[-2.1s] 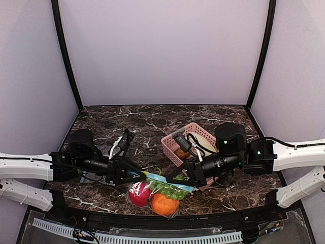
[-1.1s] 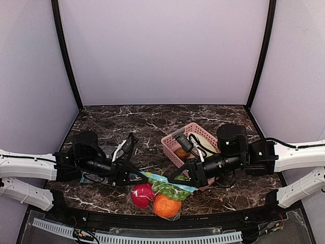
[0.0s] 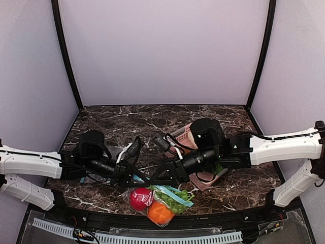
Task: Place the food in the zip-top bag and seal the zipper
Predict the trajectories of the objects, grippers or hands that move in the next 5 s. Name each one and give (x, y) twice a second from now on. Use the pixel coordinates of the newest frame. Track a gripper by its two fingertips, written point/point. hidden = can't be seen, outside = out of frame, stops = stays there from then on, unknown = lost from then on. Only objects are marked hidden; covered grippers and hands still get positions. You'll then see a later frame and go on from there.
clear zip-top bag with blue zipper: (158, 201) (159, 201) (159, 196) (159, 194) (160, 194) (165, 196) (171, 199) (170, 200) (167, 197) (163, 190) (161, 189)
red toy apple: (141, 199) (141, 199) (141, 195) (142, 193) (143, 192) (149, 195) (155, 200) (153, 201) (150, 200) (146, 195) (145, 194)
orange toy fruit: (160, 212) (161, 212) (162, 206) (163, 204) (164, 203) (170, 205) (177, 209) (175, 210) (173, 206) (170, 199) (167, 197)
green toy grapes: (172, 199) (173, 199) (172, 194) (173, 191) (173, 190) (178, 193) (183, 197) (182, 197) (179, 192) (173, 183) (171, 183)
robot's left gripper: (150, 184)/(150, 184) (150, 183)/(150, 183) (148, 179)/(148, 179) (147, 174)/(147, 175) (146, 173)/(146, 174) (145, 172)/(145, 173) (152, 170)/(149, 180) (165, 190)/(165, 199) (160, 190)/(160, 196) (155, 181)/(157, 187) (153, 178)/(155, 186)
robot's right gripper: (151, 182)/(153, 179) (151, 183)/(152, 181) (154, 179)/(154, 178) (158, 177)/(158, 177) (161, 177)/(162, 177) (164, 178)/(164, 177) (171, 189)/(171, 189) (169, 186)/(170, 185) (178, 172)/(182, 165) (187, 172)/(194, 170) (186, 172)/(192, 177)

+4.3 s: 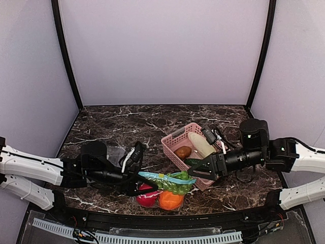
clear zip-top bag with blue zipper: (164, 190) (162, 189) (160, 188) (160, 189) (164, 192) (167, 195) (169, 196) (170, 193) (168, 195) (167, 197) (167, 199)
red toy apple: (147, 195) (146, 194) (144, 193) (146, 193) (151, 196) (156, 198) (159, 199) (159, 197) (157, 196) stops
orange toy fruit: (171, 199) (168, 197) (166, 196) (167, 196) (172, 198) (177, 200) (180, 201) (180, 199) (176, 203) (172, 206) (170, 209)
green toy grapes: (174, 184) (172, 183) (170, 183) (170, 184) (172, 187) (174, 190) (175, 190) (176, 185) (175, 189) (174, 193) (173, 197)
robot's left gripper: (156, 182)/(157, 188) (154, 180)/(156, 187) (152, 177)/(154, 186) (150, 179)/(152, 188) (147, 183)/(149, 192) (146, 182)/(150, 192) (138, 156)/(151, 163) (146, 177)/(160, 178) (140, 189)/(155, 191) (144, 197)/(158, 199) (151, 196)/(161, 198)
robot's right gripper: (189, 172)/(194, 168) (186, 173)/(193, 177) (182, 172)/(188, 177) (173, 181)/(178, 184) (168, 191)/(171, 193) (171, 191)/(171, 192) (184, 176)/(185, 176) (182, 172)/(183, 172) (182, 177)/(182, 177) (179, 183)/(179, 183) (175, 189)/(176, 189)

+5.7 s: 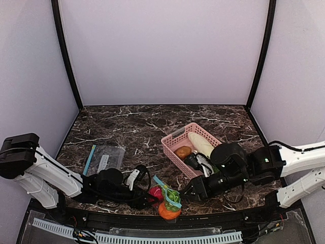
green toy grapes: (171, 199) (171, 199) (171, 199) (167, 202) (164, 202) (162, 202) (163, 203) (164, 204) (167, 203) stops
robot's left gripper: (150, 195)/(158, 200) (150, 195)/(157, 200) (150, 195)/(157, 200) (150, 195)/(157, 201) (147, 194)/(157, 200) (141, 192)/(152, 191) (151, 200)/(162, 198) (160, 202)/(163, 201) stops
robot's right gripper: (180, 196)/(187, 195) (175, 198)/(182, 196) (173, 193)/(177, 192) (169, 201)/(169, 201) (163, 202)/(163, 202) (164, 200)/(164, 200) (164, 200)/(164, 200) (166, 200)/(166, 200) (174, 197)/(181, 196) (177, 200)/(184, 198) (171, 201)/(180, 199)

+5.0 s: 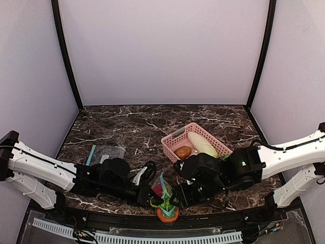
clear zip-top bag with blue zipper: (165, 200) (164, 201) (163, 201) (160, 199) (156, 196) (155, 192) (161, 192) (161, 195) (156, 196) (154, 196) (154, 198)
red toy apple: (160, 192) (159, 192) (157, 192) (154, 191) (150, 188) (149, 184) (155, 184) (156, 186) (152, 187) stops
orange toy fruit: (168, 213) (166, 213) (166, 213) (164, 211) (161, 208) (160, 204) (167, 204) (166, 207) (159, 209) (154, 209) (155, 211)
green toy grapes: (167, 203) (163, 203) (162, 202) (160, 200) (157, 197) (157, 192) (161, 194) (161, 197) (159, 199) (158, 200) (158, 203)
robot's left gripper: (161, 203)/(162, 203) (160, 203)/(160, 203) (159, 202)/(160, 202) (155, 200)/(155, 200) (151, 198)/(152, 198) (153, 194)/(154, 194) (156, 193)/(156, 193) (156, 196)/(156, 196) (155, 197)/(155, 197) (154, 198)/(157, 198) (148, 202)/(160, 200)
robot's right gripper: (170, 202)/(180, 200) (164, 209)/(177, 205) (165, 205)/(173, 204) (161, 204)/(168, 203) (161, 201)/(168, 199) (161, 196)/(170, 194) (172, 188)/(183, 187) (166, 190)/(176, 188) (165, 198)/(174, 196) (165, 200)/(166, 200) (162, 201)/(162, 201)

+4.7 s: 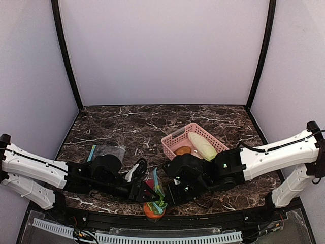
clear zip-top bag with blue zipper: (154, 197) (154, 199) (154, 200) (155, 200) (160, 202) (159, 202) (162, 202) (164, 202) (168, 204) (174, 209) (170, 205)
red toy apple: (152, 188) (150, 190) (152, 191) (154, 191) (157, 194) (154, 192) (156, 193) (159, 193) (166, 195) (176, 197) (172, 195)
orange toy fruit: (154, 209) (156, 211) (156, 212) (156, 212) (161, 214) (162, 214) (167, 212) (171, 210) (175, 212) (177, 220) (171, 216)
green toy grapes: (158, 201) (157, 204) (156, 205) (154, 205) (159, 205) (158, 205) (160, 205) (161, 204) (163, 206) (166, 209) (167, 204)
robot's left gripper: (150, 200)/(159, 198) (148, 202)/(160, 202) (148, 203)/(158, 205) (150, 198)/(156, 200) (143, 193)/(160, 198) (146, 204)/(162, 207) (146, 206)/(161, 212) (153, 204)/(165, 210) (157, 204)/(164, 207) (157, 196)/(167, 201) (153, 191)/(167, 191)
robot's right gripper: (165, 201)/(165, 200) (162, 201)/(163, 201) (161, 204)/(161, 204) (159, 207)/(160, 207) (164, 203)/(164, 203) (163, 202)/(163, 202) (163, 204)/(164, 204) (167, 206)/(167, 206) (167, 207)/(167, 207) (169, 210)/(169, 210) (174, 205)/(174, 205)

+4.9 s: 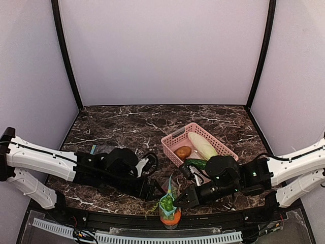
clear zip-top bag with blue zipper: (171, 205) (170, 205) (171, 205) (171, 205) (179, 208) (182, 210) (184, 211) (186, 203) stops
red toy apple: (172, 195) (172, 195) (175, 194) (178, 196) (195, 200) (198, 203) (200, 204) (201, 201) (202, 200) (202, 200) (203, 198)
orange toy fruit: (171, 216) (172, 216) (171, 216) (172, 218) (179, 219) (181, 222) (182, 224) (183, 211) (184, 210) (185, 211) (188, 214)
green toy grapes: (167, 204) (166, 205) (165, 205) (165, 208) (169, 209) (170, 212) (171, 213) (174, 205) stops
robot's left gripper: (151, 192)/(165, 194) (163, 193)/(175, 192) (166, 194)/(170, 194) (168, 195)/(169, 195) (174, 198)/(174, 198) (175, 201)/(175, 201) (175, 201)/(175, 202) (177, 195)/(179, 200) (175, 196)/(178, 205) (179, 200)/(179, 202) (179, 198)/(180, 199)
robot's right gripper: (174, 204)/(174, 204) (172, 206)/(172, 206) (170, 207)/(170, 207) (171, 199)/(182, 196) (185, 186)/(194, 177) (188, 194)/(190, 186) (187, 189)/(187, 188) (186, 190)/(186, 190) (187, 191)/(187, 191) (188, 190)/(188, 190) (190, 183)/(190, 183)

